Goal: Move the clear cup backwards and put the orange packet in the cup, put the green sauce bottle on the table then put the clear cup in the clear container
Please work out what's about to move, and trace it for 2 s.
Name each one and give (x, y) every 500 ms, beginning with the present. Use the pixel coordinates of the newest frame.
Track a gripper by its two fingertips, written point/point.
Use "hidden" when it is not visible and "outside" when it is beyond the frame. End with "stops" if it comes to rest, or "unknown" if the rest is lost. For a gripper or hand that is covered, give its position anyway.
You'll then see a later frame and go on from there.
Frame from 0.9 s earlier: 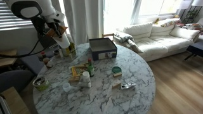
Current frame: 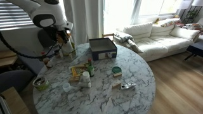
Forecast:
clear plastic cup: (67, 47) (68, 50) (69, 52) stops
orange packet: (64, 40) (65, 42) (66, 45) stops
gripper: (66, 43)/(66, 43) (68, 45)/(67, 44) (69, 47)/(68, 45) (72, 46)/(67, 41) (73, 40)/(67, 35)

